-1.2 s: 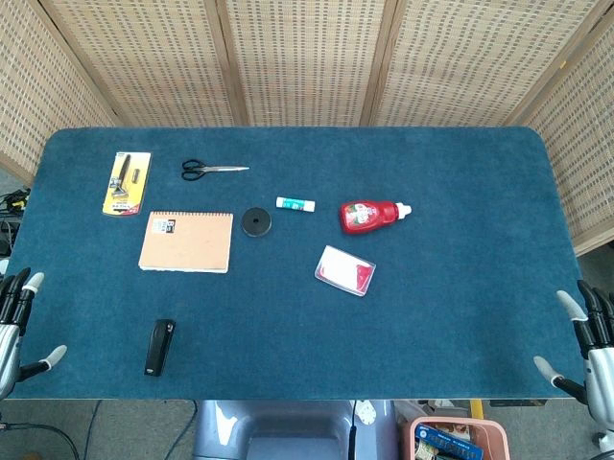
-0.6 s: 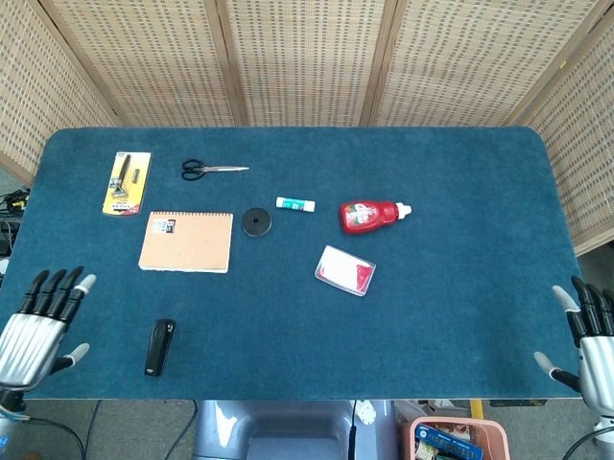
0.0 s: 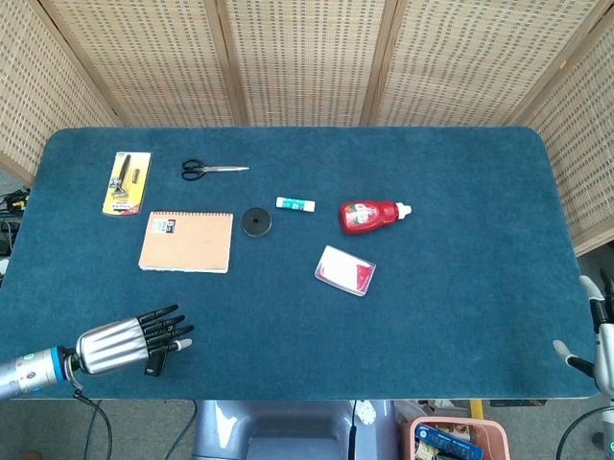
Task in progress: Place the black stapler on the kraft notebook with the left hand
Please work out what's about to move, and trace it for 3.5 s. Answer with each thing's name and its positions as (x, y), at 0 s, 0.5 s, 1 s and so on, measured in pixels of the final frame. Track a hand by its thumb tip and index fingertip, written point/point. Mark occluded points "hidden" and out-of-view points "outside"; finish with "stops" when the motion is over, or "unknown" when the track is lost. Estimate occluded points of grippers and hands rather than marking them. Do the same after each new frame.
black stapler: (159, 347) (159, 347) (157, 344) (158, 311) (165, 264) (182, 238) (186, 231) (186, 231)
left robot hand: (153, 354)/(191, 342) (155, 361)/(190, 361) (158, 361)/(182, 368) (164, 330)/(183, 334) (175, 284)/(196, 284) (194, 253)/(218, 247) (191, 249)/(225, 226) (176, 249)/(215, 205)

